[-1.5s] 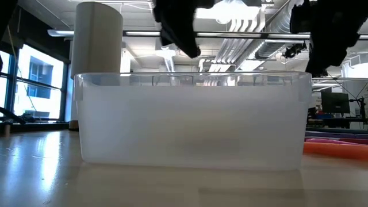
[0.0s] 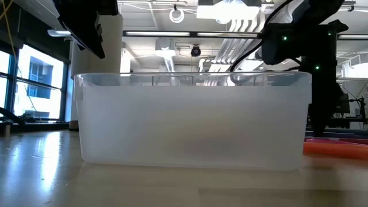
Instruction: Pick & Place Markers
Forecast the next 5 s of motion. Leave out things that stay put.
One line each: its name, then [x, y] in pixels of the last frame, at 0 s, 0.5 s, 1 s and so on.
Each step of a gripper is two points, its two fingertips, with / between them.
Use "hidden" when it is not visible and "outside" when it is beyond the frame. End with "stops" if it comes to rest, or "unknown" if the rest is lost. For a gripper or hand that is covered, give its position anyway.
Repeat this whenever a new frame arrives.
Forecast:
dark purple marker: [330, 135] [330, 135] [330, 135] [330, 135] [330, 135] [330, 135] [326, 131] [287, 100] hidden hidden hidden
robot's left gripper: [104, 55]/[104, 55] [90, 49]/[90, 49] [86, 59]/[86, 59] [87, 58]/[87, 58] [85, 58]/[85, 58] [88, 58]/[88, 58] [92, 54]/[92, 54] [94, 53]/[94, 53] [94, 53]/[94, 53] [99, 58]/[100, 54] [101, 72]/[102, 69]
robot's right gripper: [321, 143]/[321, 141] [315, 143]/[315, 142] [259, 78]/[259, 78] [222, 72]/[222, 72] [274, 76]/[274, 76] [305, 119]/[306, 119] [326, 148]/[325, 146] [284, 111]/[285, 111] [201, 71]/[202, 71] [188, 102]/[192, 101] [207, 67]/[209, 68]

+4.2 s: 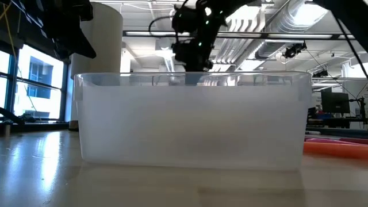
robot's left gripper: [96, 54]/[96, 54] [100, 59]/[101, 54] [103, 87]/[104, 86] [121, 106]/[120, 106] [124, 126]/[120, 127] [120, 139]/[117, 139] [114, 139]/[114, 139] [130, 97]/[130, 97] [192, 61]/[192, 61] [202, 82]/[206, 80] [198, 50]/[200, 48]
robot's right gripper: [187, 90]/[188, 89] [195, 94]/[199, 93] [214, 51]/[216, 52] [249, 50]/[250, 51] [287, 53]/[287, 53] [294, 56]/[295, 56] [305, 65]/[305, 65] [324, 80]/[324, 80] [334, 84]/[334, 84] [348, 86]/[348, 86] [358, 87]/[358, 87]

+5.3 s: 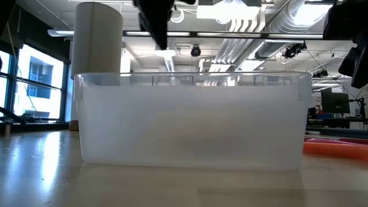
pink highlighter: [333, 143] [333, 143] [333, 143] [333, 143] [333, 143] [334, 140] [313, 103] [242, 49] [239, 101] [237, 150] [237, 151]
robot's left gripper: [165, 49]/[165, 49] [92, 76]/[92, 76] [72, 81]/[72, 81] [64, 81]/[64, 81] [62, 81]/[62, 81] [62, 81]/[62, 81] [64, 80]/[64, 80] [73, 75]/[73, 75] [73, 75]/[73, 75] [83, 79]/[81, 77] [88, 105]/[80, 98]
robot's right gripper: [358, 87]/[358, 87] [353, 87]/[353, 87] [345, 85]/[345, 85] [327, 110]/[327, 110] [317, 111]/[323, 109] [351, 169]/[361, 167] [317, 99]/[319, 99] [227, 42]/[228, 44] [233, 83]/[235, 87] [244, 84]/[245, 87] [344, 44]/[344, 45]

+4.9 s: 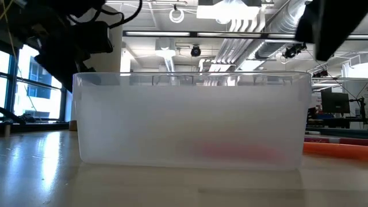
yellow highlighter: hidden hidden hidden hidden hidden hidden hidden hidden [86, 101] [110, 48] [162, 93]
robot's left gripper: [89, 102]/[82, 95] [91, 127]/[85, 126] [101, 142]/[86, 145] [123, 143]/[105, 147] [129, 144]/[115, 148] [132, 147]/[125, 150] [127, 157]/[125, 158] [94, 165]/[92, 166] [42, 118]/[39, 118] [98, 41]/[96, 39] [147, 64]/[144, 60]
robot's right gripper: [324, 58]/[323, 59] outside [299, 16]/[299, 16] [286, 23]/[286, 23] [285, 22]/[285, 22] [282, 19]/[282, 19] [281, 18]/[281, 18] [281, 17]/[281, 17] [280, 15]/[280, 15] [279, 6]/[279, 6] outside

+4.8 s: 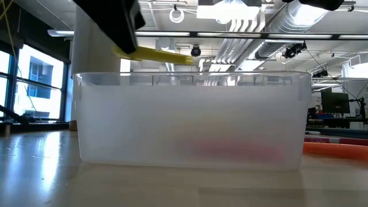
yellow highlighter: [153, 55] [175, 151] stops
orange highlighter: [337, 150] [337, 150] [337, 150] [337, 150] [337, 150] [323, 120] [300, 69] [258, 70] [239, 114] [244, 147] [244, 147]
robot's left gripper: [134, 54]/[131, 51] [158, 67]/[155, 60] [132, 49]/[132, 48] [96, 56]/[95, 56] [80, 70]/[79, 70] [75, 76]/[75, 76] [83, 77]/[83, 77] [87, 79]/[87, 79] [86, 79]/[86, 79] [91, 76]/[91, 76] [105, 65]/[105, 65]
robot's right gripper: [286, 0]/[286, 0] outside outside [335, 71]/[335, 71] [333, 119]/[336, 119] [361, 166]/[366, 162] outside [235, 58]/[236, 60] [241, 91]/[246, 97] [277, 57]/[277, 58] outside

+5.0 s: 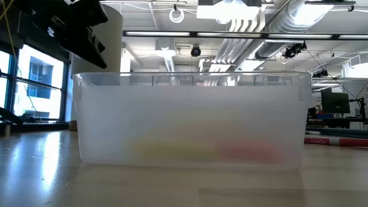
robot's left gripper: [105, 65]/[105, 65] [109, 63]/[108, 63] [109, 64]/[109, 64] [110, 65]/[110, 65] [111, 65]/[111, 65] [111, 65]/[111, 65] [105, 64]/[105, 64] [103, 68]/[99, 63] [129, 53]/[133, 47] [85, 74]/[98, 75] outside
robot's right gripper: outside outside outside outside [227, 36]/[229, 39] [186, 76]/[188, 76] [185, 103]/[187, 103] [199, 78]/[202, 79] [273, 76]/[273, 77] [306, 95]/[306, 95] [293, 89]/[293, 89]

